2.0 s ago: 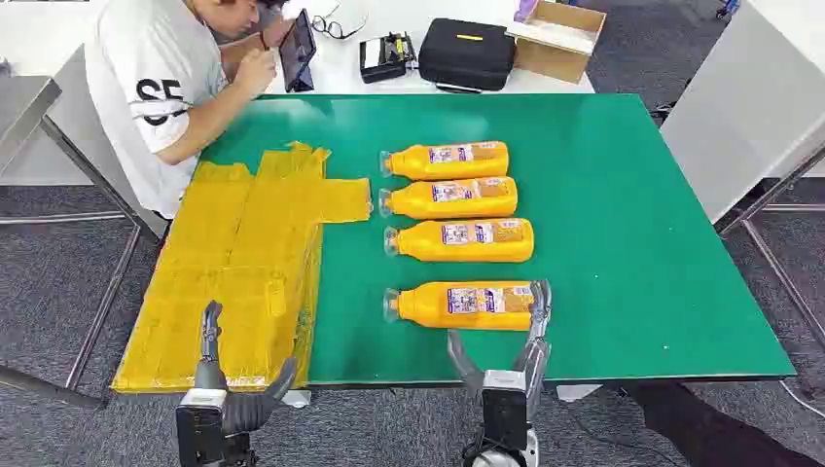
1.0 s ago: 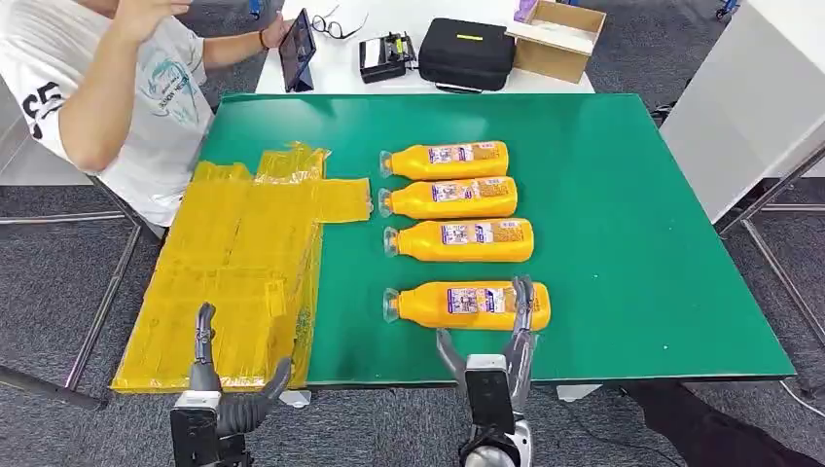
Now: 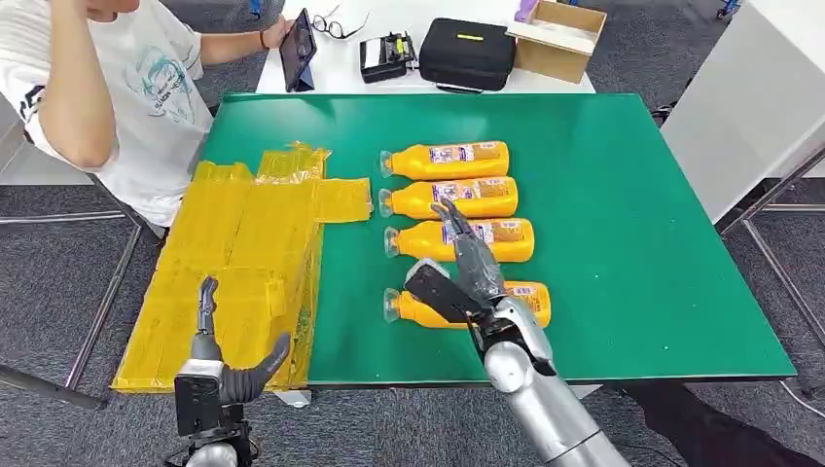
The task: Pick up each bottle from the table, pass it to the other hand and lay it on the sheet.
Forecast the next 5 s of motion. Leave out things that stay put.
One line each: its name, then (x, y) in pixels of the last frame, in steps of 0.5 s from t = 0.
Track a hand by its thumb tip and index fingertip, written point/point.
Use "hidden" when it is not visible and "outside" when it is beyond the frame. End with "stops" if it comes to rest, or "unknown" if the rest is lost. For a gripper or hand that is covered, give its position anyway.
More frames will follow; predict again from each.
orange detergent bottle: (470, 304) (470, 304) (480, 311) (489, 314) (503, 317) stops
left robot hand: (286, 335)/(211, 279) (294, 337)/(228, 281) (295, 339)/(229, 285) (301, 341)/(237, 286) (315, 344)/(255, 286) (322, 347)/(265, 287) (316, 354)/(260, 296) (307, 362)/(250, 306) (304, 364)/(246, 307) (306, 363)/(249, 306) (317, 362)/(262, 303)
right robot hand: (415, 268)/(434, 205) (432, 341)/(416, 288) (444, 351)/(427, 304) (440, 346)/(421, 296) (419, 325)/(399, 262) (409, 319)/(400, 246) (443, 337)/(449, 257) (496, 360)/(507, 275) (526, 360)/(530, 275) (532, 358)/(536, 274) (549, 347)/(557, 271)
human hand on the left: outside (178, 79)/(187, 77) (178, 85)/(188, 83) (181, 91)/(192, 88) (188, 98)/(198, 96) (194, 108)/(205, 107) (199, 147)/(209, 148) (197, 191)/(206, 197) (197, 182)/(206, 188) (195, 131)/(206, 137) (186, 65)/(210, 67)
human hand on the right: (281, 18)/(293, 22) (201, 1)/(214, 0) outside outside (211, 14)/(228, 15) (200, 5)/(217, 5) (223, 34)/(237, 35) (258, 88)/(267, 93) (258, 88)/(267, 93) (258, 88)/(267, 93) outside

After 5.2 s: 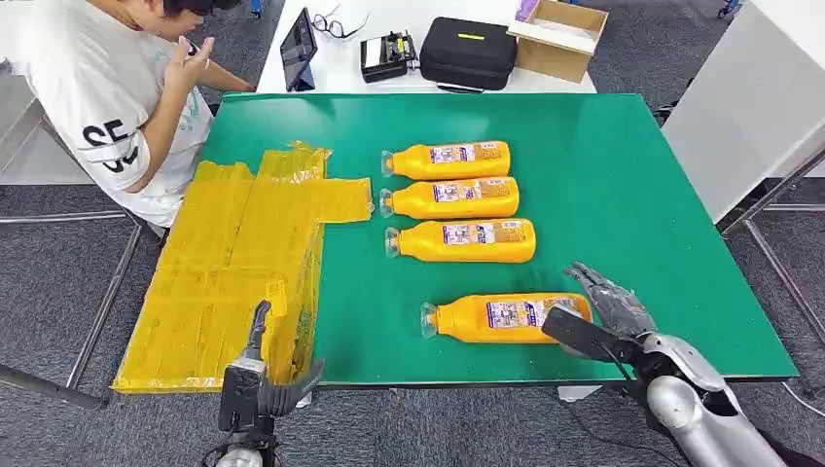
orange detergent bottle: (509, 317) (509, 317) (503, 312) (497, 309) (493, 308) (489, 308) (478, 304) (412, 271) (455, 200) (487, 213) (429, 257)
orange detergent bottle: (462, 240) (462, 240) (462, 240) (462, 240) (462, 240) (462, 240) (462, 240) (462, 240) (464, 245) (477, 271) (487, 303)
left robot hand: (321, 361)/(267, 302) (325, 360)/(271, 301) (335, 357)/(282, 294) (338, 357)/(287, 295) (340, 355)/(291, 293) (343, 353)/(294, 291) (346, 355)/(298, 292) (343, 355)/(293, 292) (326, 348)/(274, 288) (320, 350)/(279, 277) (317, 357)/(282, 275)
right robot hand: (556, 343)/(565, 270) (570, 346)/(577, 271) (548, 337)/(545, 264) (534, 337)/(528, 266) (528, 336)/(520, 266) (527, 335)/(514, 271) (519, 332)/(509, 278) (450, 313)/(455, 250) (468, 269)/(513, 205) (478, 282)/(530, 231) (435, 318)/(473, 266)
human hand on the left: (182, 39)/(211, 39) (188, 18)/(217, 17) (206, 58)/(193, 52) (189, 57)/(195, 53) (174, 56)/(183, 56) (168, 67)/(177, 64) (159, 72)/(170, 69) (156, 57)/(168, 53) (365, 204)/(381, 218) (420, 257)/(429, 277) (373, 242)/(389, 259)

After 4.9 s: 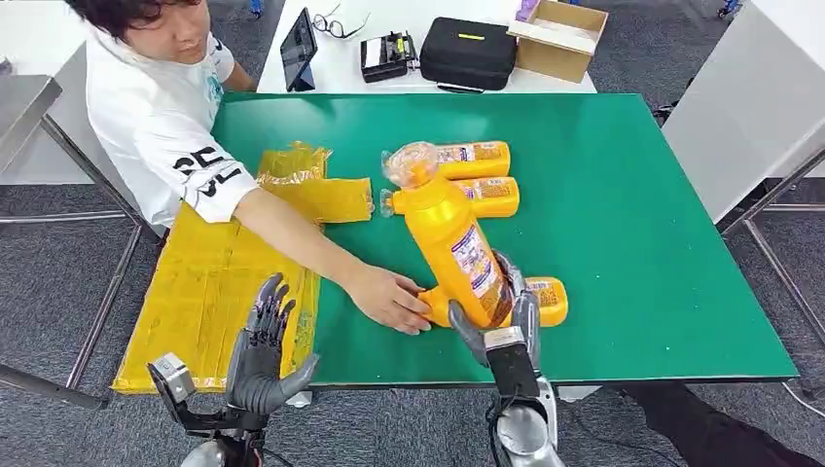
orange detergent bottle: (454, 241) (331, 319) (299, 342) (289, 351) (288, 345) (270, 324) (222, 284) (204, 259) (205, 289) (209, 291) (213, 293)
left robot hand: (316, 356)/(280, 275) (321, 359)/(289, 278) (321, 362)/(290, 282) (318, 365)/(289, 285) (315, 355)/(305, 310) (303, 327)/(284, 286) (260, 285)/(236, 240) (227, 276)/(244, 228) (231, 306)/(247, 261) (242, 315)/(252, 258) (251, 325)/(255, 257)
right robot hand: (452, 303)/(496, 254) (365, 378)/(380, 314) (338, 399)/(346, 333) (325, 405)/(331, 341) (327, 402)/(334, 334) (340, 379)/(359, 295) (382, 323)/(424, 233) (446, 313)/(475, 211) (422, 303)/(461, 202) (386, 302)/(445, 207) (356, 301)/(429, 211)
human hand on the left: (423, 288)/(432, 311) (174, 61)/(219, 52) (112, 34)/(159, 12) (97, 58)/(137, 27) (68, 42)/(94, 13) (144, 74)/(169, 67) (160, 79)/(174, 77) stops

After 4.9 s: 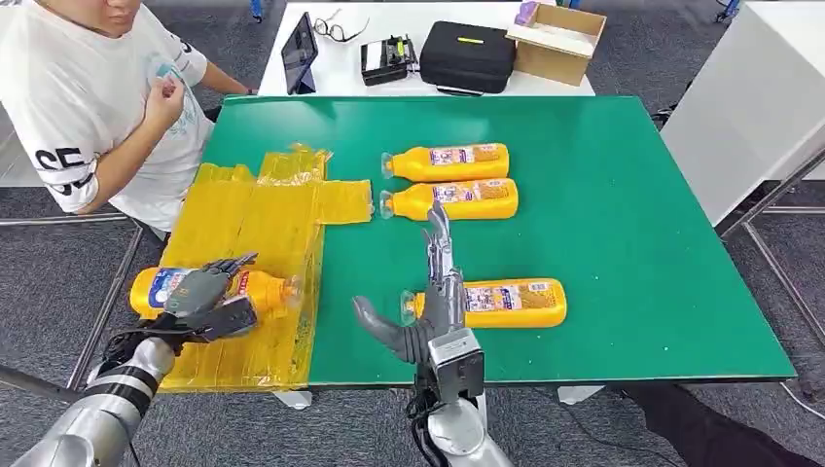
orange detergent bottle: (213, 293) (213, 293) (213, 293) (213, 293) (217, 242) (227, 196) (241, 176) (251, 160) stops
left robot hand: (250, 323)/(255, 255) (255, 334)/(255, 262) (246, 308)/(240, 258) (183, 271)/(131, 226) (177, 280)/(95, 238) (210, 298)/(124, 253) (241, 300)/(163, 249) (266, 302)/(196, 246) (271, 301)/(201, 246) (276, 300)/(209, 246) (283, 300)/(219, 243)
right robot hand: (357, 301)/(432, 210) (349, 302)/(418, 214) (351, 301)/(418, 218) (353, 308)/(399, 221) (432, 307)/(454, 235) (482, 298)/(492, 239) (481, 286)/(488, 231) (480, 279)/(485, 224) (484, 287)/(484, 221) (488, 298)/(483, 226) (491, 314)/(483, 243)
human hand on the left: (159, 83)/(174, 80) (160, 92)/(177, 89) (115, 79)/(143, 72) (155, 203)/(149, 221) (165, 226)/(162, 253) (163, 176)/(172, 195) (166, 123)/(177, 129) (171, 81)/(184, 78) (179, 89)/(193, 87) (184, 93)/(198, 93) (184, 94)/(198, 94)

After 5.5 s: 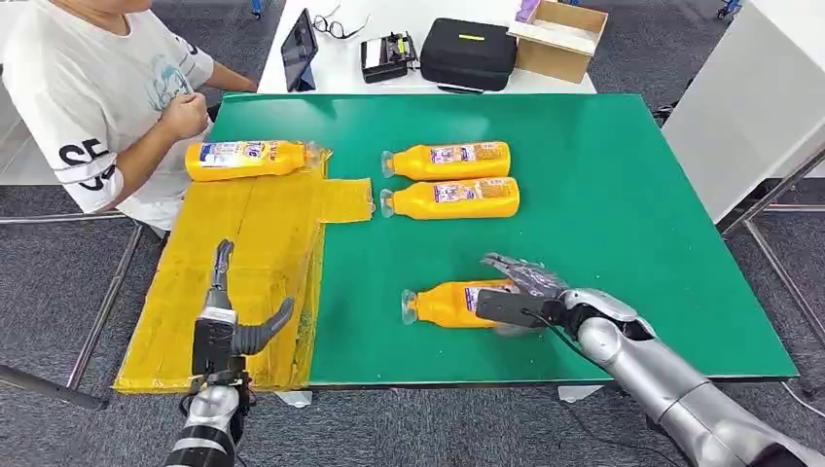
orange detergent bottle: (485, 302) (485, 301) (485, 301) (493, 299) (501, 279) (515, 209) (528, 239) (408, 294) (364, 310) (339, 316) (314, 323)
orange detergent bottle: (451, 199) (451, 199) (451, 199) (451, 199) (451, 199) (451, 199) (453, 201) (463, 214) (473, 239) (482, 266) (491, 294)
left robot hand: (290, 299)/(228, 241) (294, 298)/(233, 240) (295, 298)/(233, 240) (295, 300)/(234, 243) (295, 304)/(235, 248) (300, 314)/(245, 257) (333, 325)/(291, 248) (349, 341)/(315, 254) (343, 342)/(318, 261) (333, 339)/(316, 269) (322, 336)/(314, 276)
right robot hand: (495, 330)/(482, 259) (491, 333)/(476, 263) (490, 332)/(474, 263) (499, 329)/(484, 270) (503, 312)/(500, 260) (495, 252)/(547, 200) (502, 276)/(561, 237) (409, 336)/(436, 281) (373, 354)/(389, 293) (352, 361)/(361, 296) (330, 369)/(333, 300)
human hand on the left: (184, 95)/(198, 95) (186, 97)/(200, 97) (188, 97)/(202, 97) (188, 98)/(202, 98) (188, 98)/(202, 98) (209, 96)/(223, 98) (317, 119)/(329, 128) (397, 195)/(404, 208) (369, 178)/(377, 191) (315, 137)/(324, 150) (261, 96)/(271, 109)

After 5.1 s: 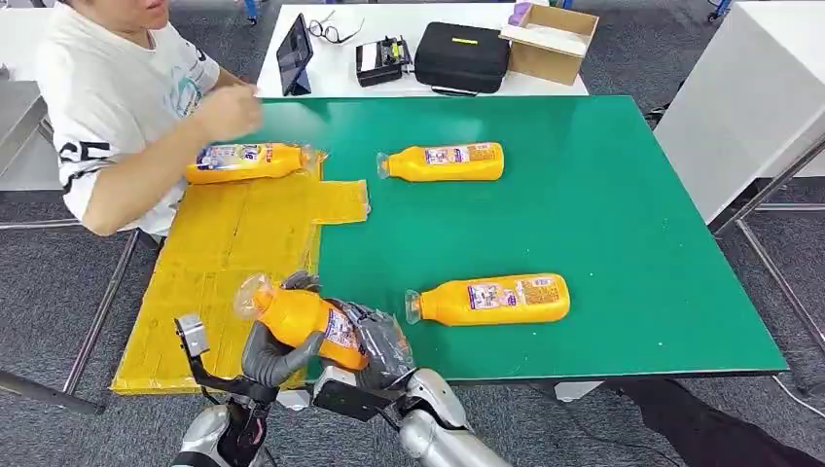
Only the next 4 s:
orange detergent bottle: (309, 324) (285, 300) (260, 277) (227, 249) (204, 233) (211, 253) (220, 276) (226, 282) (226, 283)
left robot hand: (320, 335)/(313, 277) (295, 306)/(276, 252) (270, 277)/(239, 226) (248, 247)/(204, 198) (240, 242)/(217, 198) (246, 277)/(268, 236) (254, 303)/(272, 253) (266, 321)/(275, 255) (273, 322)/(274, 254)
right robot hand: (326, 370)/(327, 301) (345, 341)/(366, 269) (364, 313)/(404, 237) (402, 296)/(446, 211) (446, 301)/(482, 196) (436, 296)/(490, 190) (401, 283)/(473, 192) (423, 283)/(467, 196) (449, 282)/(471, 200)
human hand on the left: (250, 88)/(260, 101) (215, 82)/(226, 92) (180, 77)/(191, 83) (159, 76)/(171, 78) (160, 79)/(173, 79) stops

